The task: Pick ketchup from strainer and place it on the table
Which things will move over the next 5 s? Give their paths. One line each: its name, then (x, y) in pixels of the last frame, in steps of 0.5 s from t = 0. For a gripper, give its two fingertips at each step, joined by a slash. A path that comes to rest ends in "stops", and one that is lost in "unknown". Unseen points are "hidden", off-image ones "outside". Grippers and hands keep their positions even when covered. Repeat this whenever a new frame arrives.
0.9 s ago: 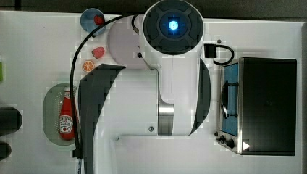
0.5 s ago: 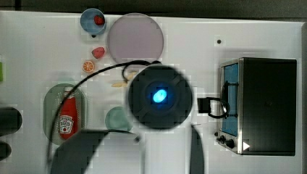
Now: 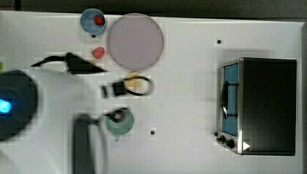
red ketchup bottle: hidden (69, 115) (69, 115) (69, 115) (69, 114) (69, 112) (62, 113) (48, 116) (38, 96) (90, 69) hidden
gripper: (118, 109)/(88, 93) (70, 119)/(43, 114) (43, 121)/(15, 120) (63, 126)/(40, 126) (75, 125)/(54, 123) (75, 118)/(61, 116) (69, 120)/(55, 118) (54, 127)/(38, 123) (34, 107)/(15, 101) (92, 74)/(74, 65) (164, 66)/(149, 56)

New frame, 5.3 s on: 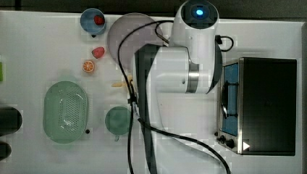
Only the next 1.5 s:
gripper: (185, 73)/(170, 63) (178, 86)/(164, 78) (168, 96)/(155, 90) (171, 97)/(153, 88)

